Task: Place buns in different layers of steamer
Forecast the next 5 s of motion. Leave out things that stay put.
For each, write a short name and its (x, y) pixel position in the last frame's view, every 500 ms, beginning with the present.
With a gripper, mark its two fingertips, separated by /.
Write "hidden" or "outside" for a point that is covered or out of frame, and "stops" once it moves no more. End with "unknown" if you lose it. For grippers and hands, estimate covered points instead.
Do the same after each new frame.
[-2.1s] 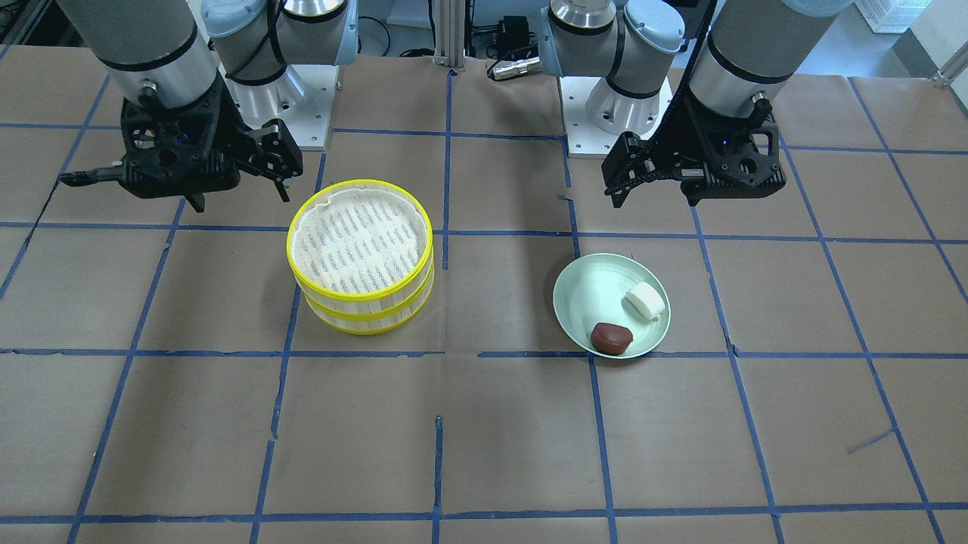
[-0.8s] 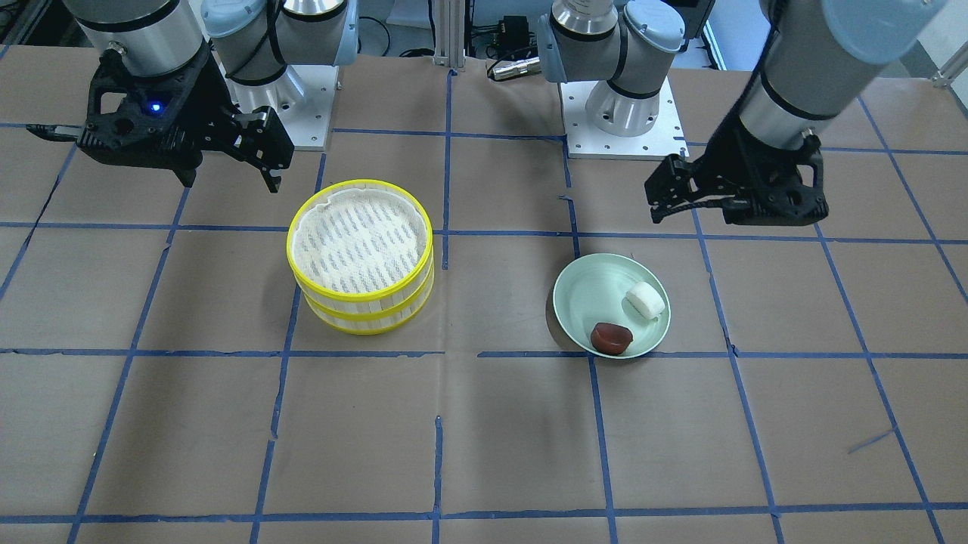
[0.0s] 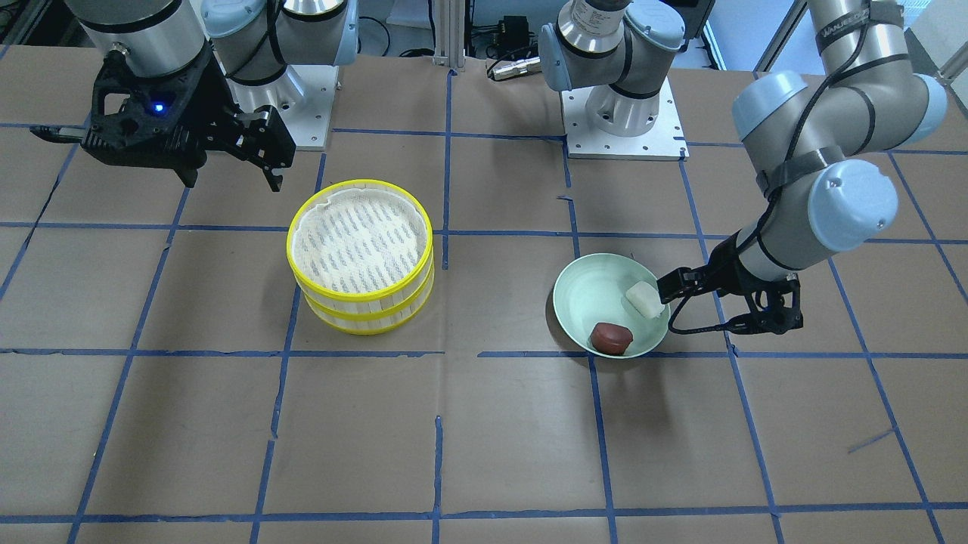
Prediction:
robot's left gripper: (714, 291)/(663, 297) (688, 297)/(642, 307) (672, 298)/(627, 308) (660, 299)/(630, 306) (645, 307)/(644, 307) (656, 315)/(656, 316) (669, 312)/(668, 312) (658, 308)/(657, 308) stops
robot's right gripper: (275, 185)/(197, 182) (274, 186)/(197, 182) (274, 186)/(196, 182) (273, 185)/(195, 183) (273, 184)/(194, 181) (272, 183)/(194, 181) (272, 184)/(193, 181) (271, 184)/(193, 182) (298, 212)/(230, 213) (308, 250)/(253, 251) (304, 254)/(259, 255)

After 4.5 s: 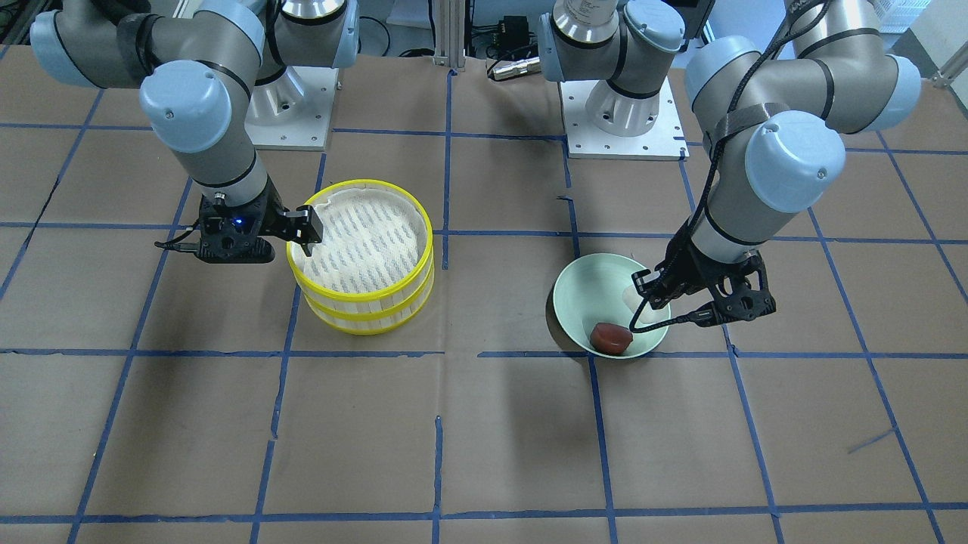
yellow-rimmed steamer layer: (360, 248) (361, 250) (361, 251) (323, 255) (245, 260) (212, 261) (193, 261) (208, 260) (236, 259) (276, 259) (327, 259)
white bun: (641, 298) (642, 298) (643, 299) (623, 297) (578, 291) (497, 284) (424, 278) (395, 280) (396, 290) hidden hidden
robot's left gripper: (654, 304)/(653, 304) (652, 305)/(651, 305) (649, 306)/(648, 306) (643, 305)/(643, 305) (590, 294)/(589, 294) (504, 280)/(503, 280) (423, 276)/(422, 276) (398, 273)/(384, 278) (456, 284)/(401, 294) (594, 330)/(539, 341) (669, 331)/(619, 341)
robot's right gripper: (308, 250)/(253, 251) (304, 254)/(259, 255) (295, 254)/(288, 254) (284, 254)/(278, 254) (174, 254)/(168, 253) (118, 254)/(112, 254) (121, 252)/(115, 252) (124, 250)/(118, 249) (160, 255)/(154, 255) (253, 266)/(247, 266) (290, 268)/(284, 268)

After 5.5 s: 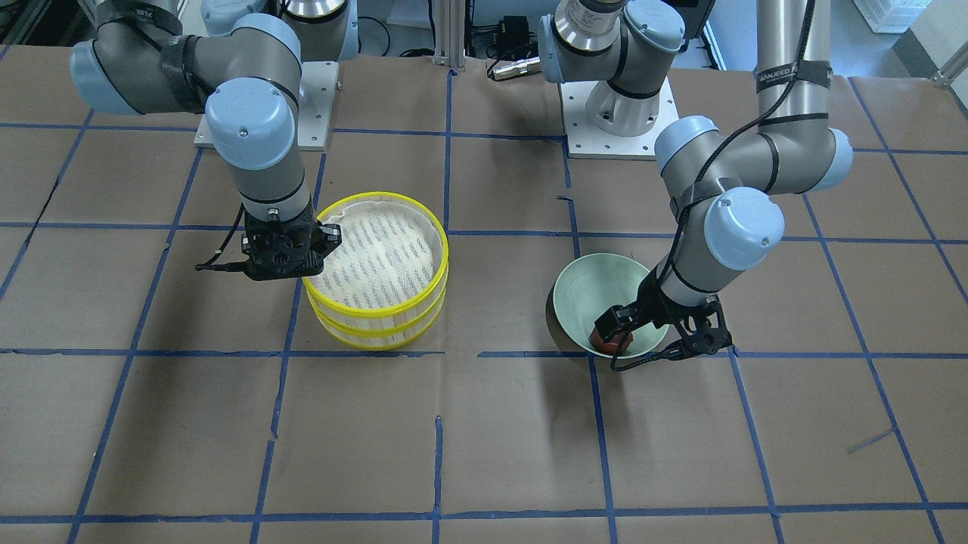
brown bun: (611, 337) (612, 339) (612, 340) (611, 340) (610, 340) (595, 328) (576, 313) (557, 298) (431, 250) (408, 245) (408, 247)
robot's left gripper: (653, 324)/(606, 337) (638, 325)/(591, 338) (636, 328)/(590, 341) (635, 332)/(591, 343) (620, 337)/(604, 340) (617, 338)/(613, 339) (616, 313)/(611, 314) (523, 280)/(519, 281) (427, 241)/(423, 242) (405, 240)/(375, 250) (432, 249)/(373, 256)
robot's right gripper: (306, 267)/(300, 268) (306, 268)/(300, 269) (300, 268)/(294, 269) (299, 268)/(294, 268) (305, 267)/(285, 269) (296, 258)/(227, 261) (272, 196)/(192, 196) (265, 196)/(185, 192) stops

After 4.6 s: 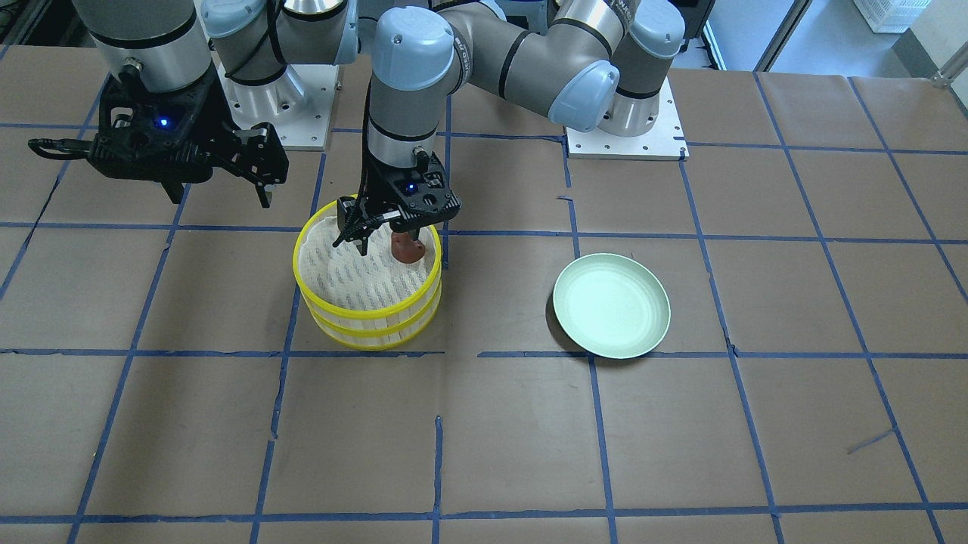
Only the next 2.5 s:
robot's left gripper: (409, 239)/(366, 252) (458, 263)/(396, 265) (589, 283)/(524, 276) (702, 220)/(638, 219) (726, 168)/(659, 170) (726, 161)/(659, 164)

